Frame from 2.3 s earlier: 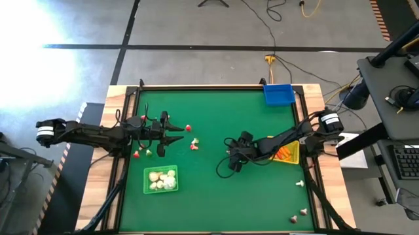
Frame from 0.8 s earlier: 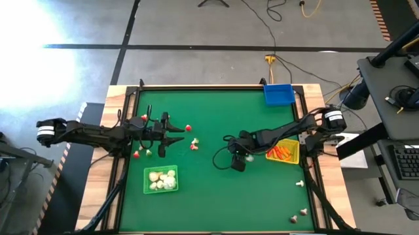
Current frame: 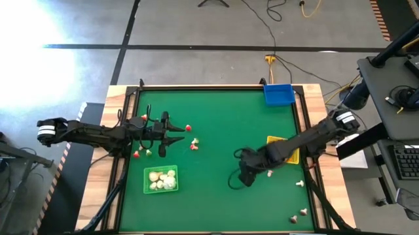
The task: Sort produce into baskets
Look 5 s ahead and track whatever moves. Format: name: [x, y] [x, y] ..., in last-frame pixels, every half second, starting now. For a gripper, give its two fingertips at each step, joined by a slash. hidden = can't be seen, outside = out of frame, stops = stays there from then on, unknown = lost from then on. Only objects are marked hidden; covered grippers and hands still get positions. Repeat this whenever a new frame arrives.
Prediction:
pale pink toy mushroom: [270, 173] hidden hidden hidden hidden hidden hidden hidden hidden [276, 94] [276, 94]
red toy mushroom: [194, 147] [194, 147] [194, 147] [194, 147] [194, 147] [194, 147] [194, 147] [194, 147] [194, 147] [193, 149] [191, 155]
robot's left gripper: [185, 132]/[184, 137] [187, 127]/[186, 134] [194, 128]/[193, 134] [195, 128]/[195, 134] [187, 134]/[186, 140] [178, 133]/[177, 139] [174, 137]/[172, 143] [172, 137]/[170, 143] [173, 137]/[171, 143] [176, 134]/[174, 140] [179, 137]/[178, 143]
robot's right gripper: [246, 174]/[252, 167] [271, 190]/[282, 187] [266, 174]/[276, 174] [266, 173]/[273, 172] [265, 173]/[267, 172] [242, 119]/[244, 118] [275, 93]/[278, 92] [272, 88]/[278, 87] [222, 120]/[226, 114] [196, 140]/[198, 132] [194, 143]/[195, 135]

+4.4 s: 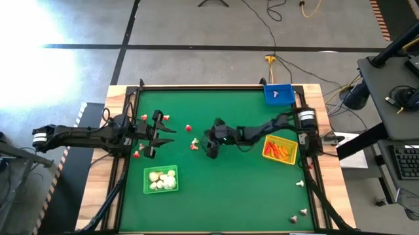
light green toy mushroom: [195, 141] [196, 141] [196, 140] [199, 137] hidden hidden hidden hidden hidden hidden [272, 99]
red toy mushroom: [194, 147] [191, 153] [191, 156] stops
robot's right gripper: [201, 140]/[203, 132] [194, 143]/[195, 135] [195, 142]/[196, 137] [201, 135]/[201, 132] [233, 100]/[235, 98] [253, 93]/[255, 91] [258, 91]/[260, 90] [270, 90]/[273, 90] [272, 94]/[278, 93] [259, 85]/[269, 82] [211, 139]/[216, 129]

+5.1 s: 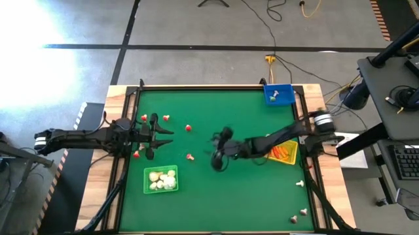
red toy mushroom: [190, 157] [190, 156] [189, 156] [194, 137] hidden hidden hidden hidden hidden [275, 99] [275, 99]
robot's left gripper: [173, 134]/[173, 140] [173, 133]/[172, 139] [171, 132]/[171, 138] [169, 131]/[169, 137] [167, 133]/[167, 139] [167, 132]/[166, 138] [167, 132]/[166, 138] [166, 132]/[165, 138] [164, 129]/[164, 136] [164, 132]/[163, 138] [166, 135]/[164, 141]
robot's right gripper: [205, 149]/[209, 138] [188, 161]/[190, 151] [188, 159]/[189, 154] [193, 138]/[194, 135] [256, 94]/[258, 93] [272, 94]/[274, 94] [270, 88]/[276, 89] [244, 115]/[250, 111] [255, 178]/[261, 172] [293, 192]/[297, 184] [305, 189]/[306, 180]

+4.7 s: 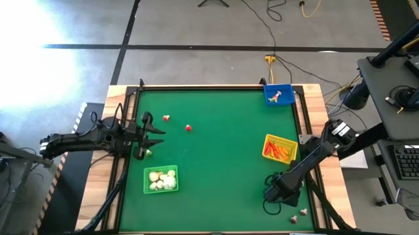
green and white toy mushroom: [300, 183] hidden hidden hidden hidden hidden hidden hidden hidden [271, 95] [271, 95]
robot's right gripper: [299, 191]/[300, 183] [304, 191]/[305, 182] [303, 189]/[304, 183] [292, 201]/[293, 197] [258, 131]/[261, 129] [267, 96]/[270, 95] [269, 94]/[273, 94] [264, 90]/[272, 90] [236, 146]/[240, 143] [267, 204]/[271, 202] [287, 228]/[294, 223]

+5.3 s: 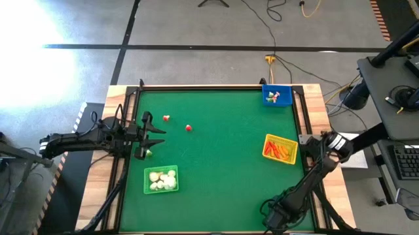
robot's right gripper: [290, 230]/[297, 223] [294, 228]/[301, 221] [297, 226]/[303, 218] [295, 224]/[301, 218] [296, 222]/[299, 220] [256, 168]/[258, 166] [270, 100]/[272, 99] [267, 94]/[270, 93] [264, 90]/[271, 88] [248, 151]/[252, 146] [278, 198]/[282, 194]

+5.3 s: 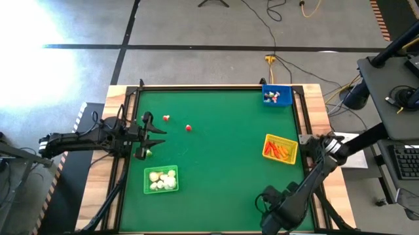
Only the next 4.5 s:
brown toy mushroom: hidden [304, 211] [304, 211] [303, 211] [303, 211] hidden hidden hidden hidden [272, 97]
robot's right gripper: [281, 206]/[285, 201] [291, 216]/[299, 207] [302, 222]/[307, 211] [310, 221]/[312, 210] [306, 218]/[307, 211] [286, 213]/[287, 210] [262, 106]/[264, 105] [274, 88]/[276, 87] [270, 94]/[275, 92] [248, 90]/[254, 86]

